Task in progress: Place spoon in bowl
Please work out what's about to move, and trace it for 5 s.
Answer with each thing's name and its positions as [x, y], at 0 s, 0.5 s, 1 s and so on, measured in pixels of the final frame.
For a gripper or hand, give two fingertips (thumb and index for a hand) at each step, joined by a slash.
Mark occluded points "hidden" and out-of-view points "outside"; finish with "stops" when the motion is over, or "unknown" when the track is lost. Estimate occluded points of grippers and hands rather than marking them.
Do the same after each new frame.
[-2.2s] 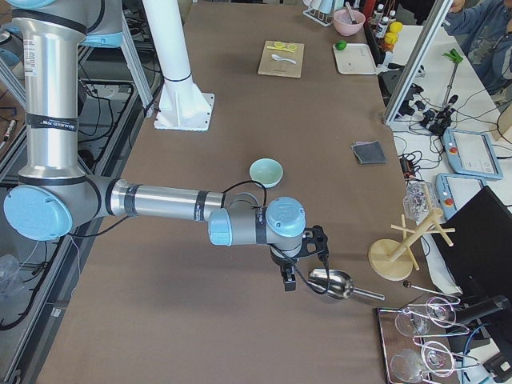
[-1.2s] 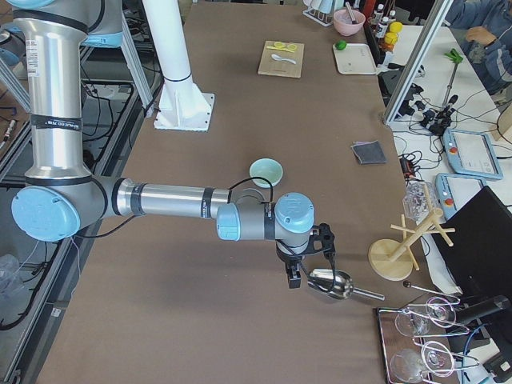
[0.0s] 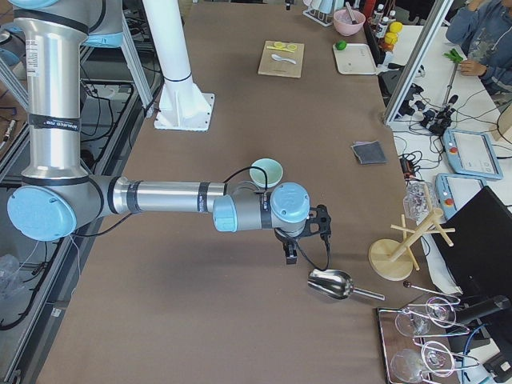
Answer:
light green bowl: [266, 173] [266, 173] [266, 173] [266, 173] [266, 173] [266, 171] [268, 156] [266, 141] [260, 126] [255, 111] [253, 107]
robot's left gripper: [292, 2]/[288, 8] [290, 22]/[288, 28] [288, 39]/[286, 46] [287, 45]/[285, 52] [287, 46]/[285, 54] [286, 47]/[284, 55] [285, 51]/[283, 58] [286, 55]/[284, 61] [286, 59]/[285, 63] stops
robot's right gripper: [285, 231]/[289, 260] [287, 204]/[290, 230] [284, 184]/[285, 206] [271, 176]/[273, 193] [265, 176]/[267, 190] [263, 181]/[263, 185] [264, 174]/[265, 174] [266, 143]/[266, 144] [259, 121]/[258, 122] [251, 115]/[251, 115] [250, 115]/[250, 115]

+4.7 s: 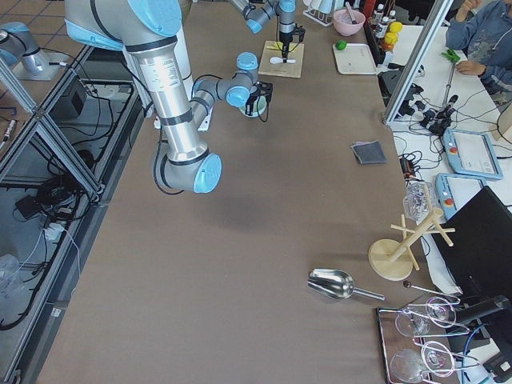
white spoon: [282, 61] [279, 69] [277, 78] hidden hidden hidden [260, 108] stops
hand on the left: [475, 6]/[480, 2] [478, 7]/[483, 5] [480, 9]/[486, 9] [480, 10]/[486, 11] [479, 10]/[484, 10] [475, 8]/[480, 6] [472, 7]/[476, 3] [474, 6]/[478, 2] [478, 5]/[483, 2] [482, 6]/[489, 2] [486, 6]/[492, 2]
robot's left gripper: [286, 60]/[285, 63] [287, 62]/[287, 62] [281, 77]/[281, 77] [262, 98]/[262, 98] [266, 94]/[264, 98] [291, 62]/[286, 69] [304, 24]/[298, 31] [294, 2]/[289, 7] outside/[287, 3] outside outside
robot's right gripper: [250, 114]/[250, 115] [250, 115]/[250, 115] [257, 110]/[255, 120] [268, 122]/[266, 138] [271, 133]/[269, 150] [275, 156]/[276, 174] [284, 202]/[289, 225] [286, 236]/[292, 262] [287, 237]/[294, 263] [288, 235]/[296, 261] [291, 232]/[299, 258]

